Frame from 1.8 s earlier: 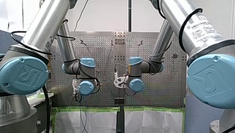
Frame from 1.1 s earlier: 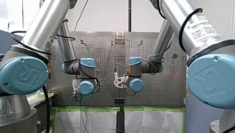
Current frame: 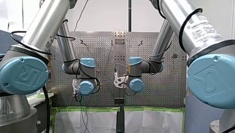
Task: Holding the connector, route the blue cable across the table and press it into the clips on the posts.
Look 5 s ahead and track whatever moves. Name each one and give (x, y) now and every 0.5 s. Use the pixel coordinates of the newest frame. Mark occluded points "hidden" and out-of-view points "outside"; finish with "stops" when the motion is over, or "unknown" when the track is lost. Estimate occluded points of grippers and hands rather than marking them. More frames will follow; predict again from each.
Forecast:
blue cable with connector: (88, 105) (88, 105) (88, 105) (88, 105) (88, 105) (87, 104) (86, 99) (85, 95) (84, 92) (83, 89) (83, 88)
robot's left gripper: (96, 80) (96, 80) (96, 83) (96, 83) (96, 83) (93, 80) (85, 74) (78, 64) (78, 56) (75, 46) (76, 44)
robot's right gripper: (126, 79) (126, 79) (124, 84) (124, 84) (124, 84) (120, 80) (113, 66) (110, 57) (107, 57) (105, 52) (102, 51)

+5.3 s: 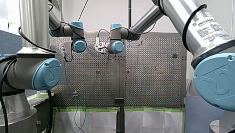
robot's left gripper: (75, 42) (75, 41) (74, 40) (73, 42) (73, 42) (71, 43) (74, 46) (73, 48) (72, 49) (73, 48) (75, 46)
robot's right gripper: (102, 51) (99, 48) (97, 45) (97, 42) (98, 35) (96, 37) (98, 41) (98, 41) (99, 43) (99, 45) (100, 47)

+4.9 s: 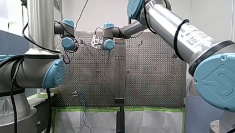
robot's left gripper: (74, 46) (75, 43) (81, 42) (84, 41) (87, 39) (90, 42) (89, 42) (87, 44) (86, 49) (87, 59) (87, 66)
robot's right gripper: (100, 47) (101, 47) (101, 48) (102, 48) (103, 48) (103, 48) (103, 49) (103, 49) (104, 57) (105, 65) (107, 63)

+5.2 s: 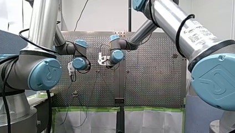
robot's left gripper: (89, 66) (88, 72) (89, 71) (90, 71) (90, 73) stops

